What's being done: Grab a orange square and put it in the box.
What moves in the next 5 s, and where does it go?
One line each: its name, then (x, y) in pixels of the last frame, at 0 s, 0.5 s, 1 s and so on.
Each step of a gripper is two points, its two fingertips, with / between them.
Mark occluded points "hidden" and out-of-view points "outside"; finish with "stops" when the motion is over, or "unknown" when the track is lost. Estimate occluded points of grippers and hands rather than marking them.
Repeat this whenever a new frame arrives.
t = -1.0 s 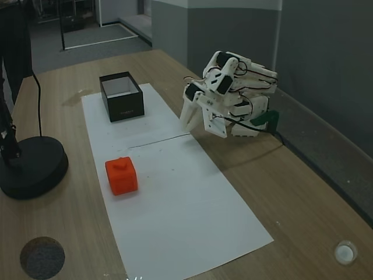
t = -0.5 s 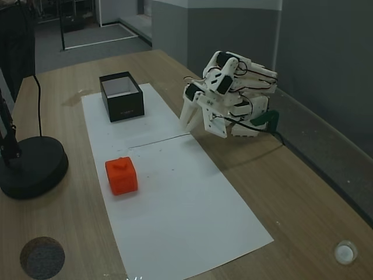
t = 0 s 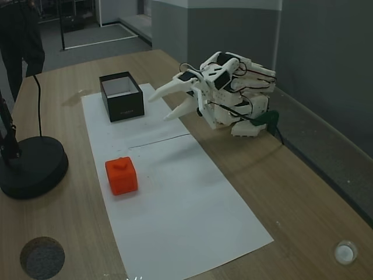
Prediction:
orange cube: (121, 176) (121, 176) (121, 176) (121, 176) (121, 176) (127, 175) (115, 150) (99, 91) (112, 63) (120, 73) (121, 75)
white robot gripper: (149, 101)/(164, 120) (160, 82)/(175, 114) (116, 124)/(160, 143) (94, 142)/(143, 152) (97, 158)/(146, 165) (108, 176)/(144, 174) (102, 153)/(127, 152) (88, 90)/(107, 94) (104, 62)/(119, 65) (112, 71)/(127, 74) (112, 72)/(128, 77)

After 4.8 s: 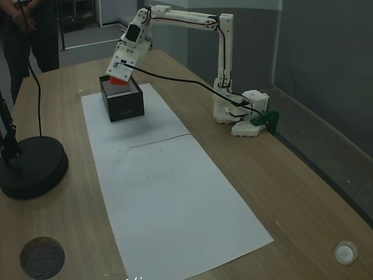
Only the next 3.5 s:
orange cube: (120, 75) (122, 77) (123, 82) (121, 97) stops
white robot gripper: (112, 72)/(128, 76) (112, 72)/(129, 79) (112, 73)/(131, 82) (118, 80)/(135, 85) (138, 84)/(147, 87) (162, 85)/(167, 87) (172, 83)/(174, 86) (175, 89)/(177, 92)

